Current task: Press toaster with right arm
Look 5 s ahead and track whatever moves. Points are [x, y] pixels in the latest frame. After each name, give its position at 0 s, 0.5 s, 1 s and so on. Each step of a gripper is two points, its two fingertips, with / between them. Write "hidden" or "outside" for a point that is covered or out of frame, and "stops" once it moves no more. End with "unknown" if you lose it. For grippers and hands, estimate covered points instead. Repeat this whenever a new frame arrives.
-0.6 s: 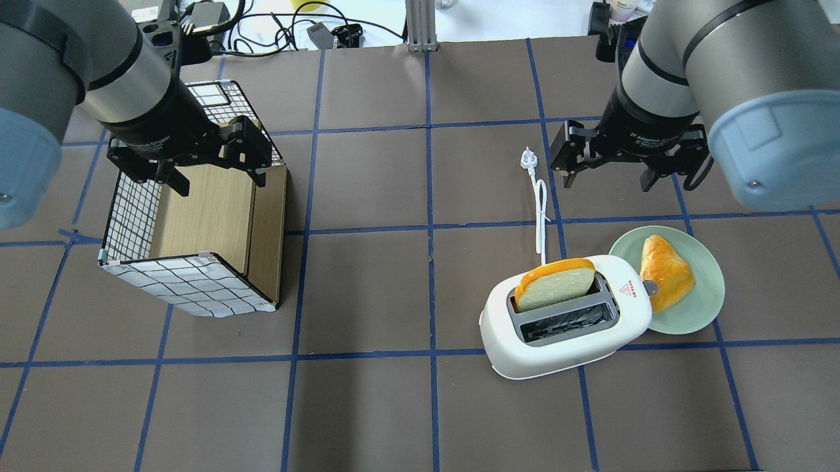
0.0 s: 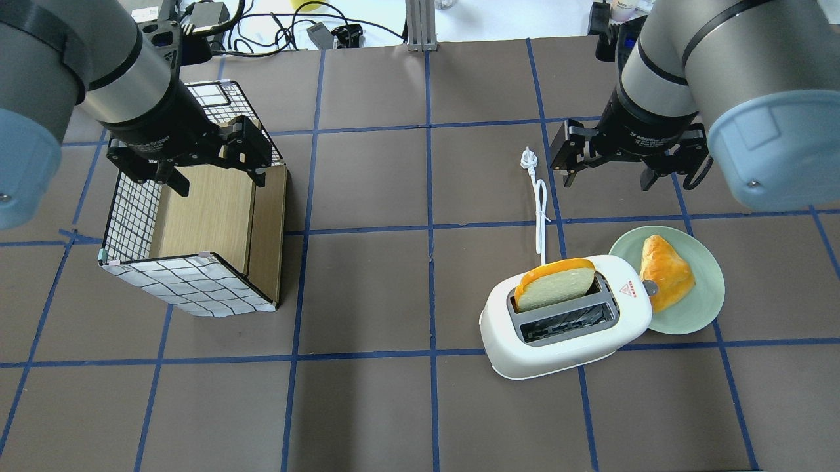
robot's right gripper: [570, 180]/[640, 184] [570, 179]/[641, 183] [573, 178]/[643, 182] [576, 177]/[646, 182] [590, 173]/[661, 179] [592, 172]/[663, 177] [613, 168]/[680, 169] [678, 196]/[702, 197] [684, 230]/[684, 230] [665, 262]/[665, 262] [656, 281]/[656, 281]

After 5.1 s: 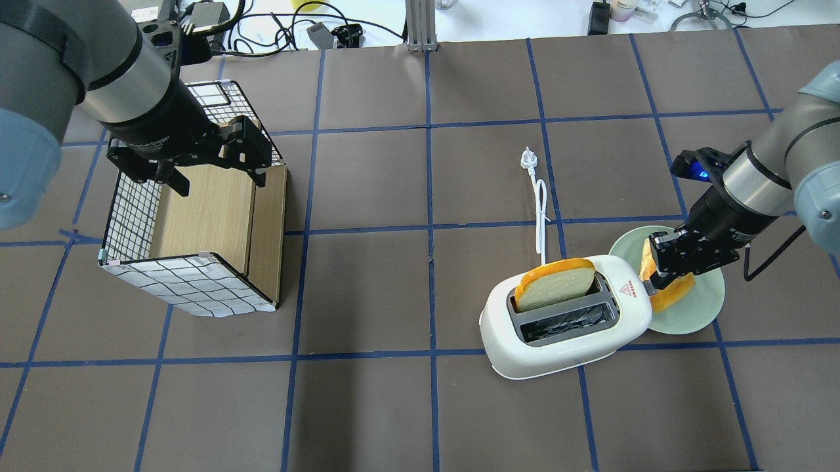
robot's right gripper: [656, 282]/[656, 282] [653, 291]/[653, 291] [652, 295]/[652, 295] [649, 296]/[649, 296] [647, 295]/[647, 295] [647, 294]/[647, 294] [645, 294]/[645, 294] [646, 293]/[646, 293] [657, 262]/[670, 263] [677, 217]/[734, 221] [686, 187]/[754, 195]

